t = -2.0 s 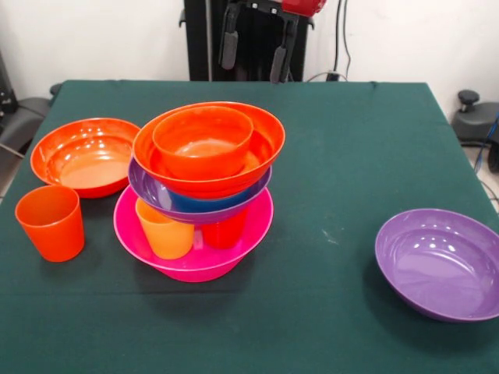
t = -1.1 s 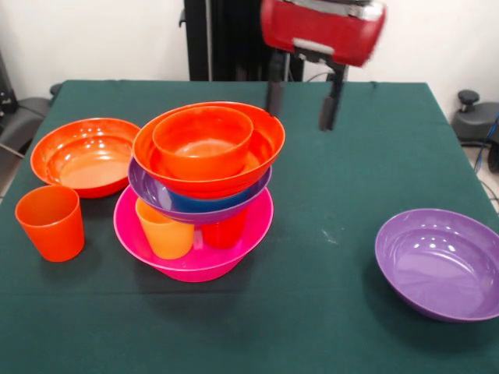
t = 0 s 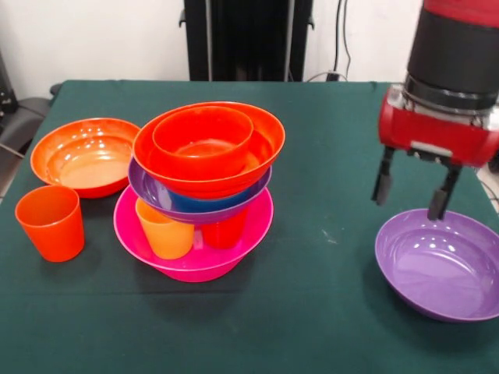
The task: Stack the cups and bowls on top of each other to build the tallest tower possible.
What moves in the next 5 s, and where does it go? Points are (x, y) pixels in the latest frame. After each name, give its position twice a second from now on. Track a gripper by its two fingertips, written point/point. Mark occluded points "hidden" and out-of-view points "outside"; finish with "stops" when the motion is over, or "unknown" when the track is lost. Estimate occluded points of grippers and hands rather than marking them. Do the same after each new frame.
purple bowl: (447, 265) (447, 265) (447, 265) (452, 254) (458, 244) stops
gripper: (427, 216)/(386, 204) (420, 266)/(382, 253) (392, 294)/(358, 281) (405, 308)/(372, 295) (431, 296)/(397, 284) (444, 292)/(409, 280) (442, 283)/(405, 271) (438, 272)/(399, 259) (415, 256)/(380, 243) (410, 248)/(377, 236) (419, 247)/(388, 236)

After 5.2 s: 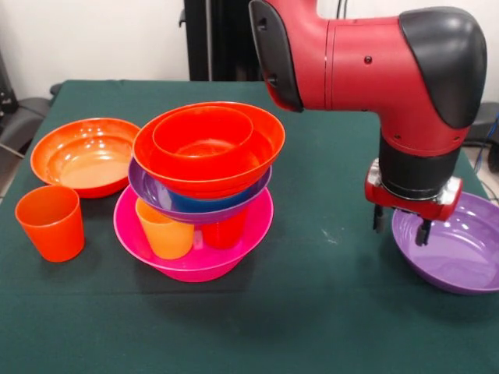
purple bowl: (459, 242) (459, 242) (459, 242) (459, 242) (462, 243) (478, 247) (494, 248) (497, 183) hidden (456, 12) (375, 18)
gripper: (417, 245)/(386, 235) (405, 243)/(375, 234) (414, 246)/(384, 238) (425, 249)/(395, 242) (423, 250)/(396, 243) (418, 247)/(412, 246) (433, 232)/(433, 232) (466, 179)/(466, 179) outside outside outside

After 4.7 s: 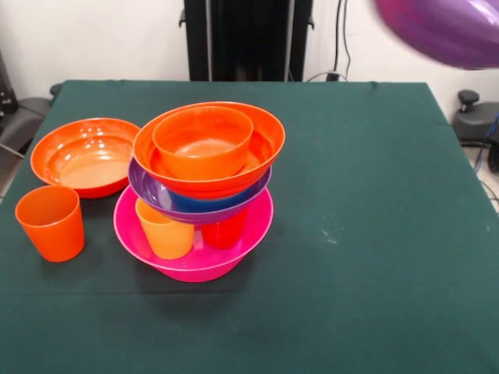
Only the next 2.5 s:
purple bowl: (456, 12) (321, 22) (285, 39) (309, 41) (288, 45) (266, 79)
gripper: outside outside (226, 26)/(226, 26) (251, 36)/(251, 36) (237, 47)/(237, 47) (220, 84)/(220, 84)

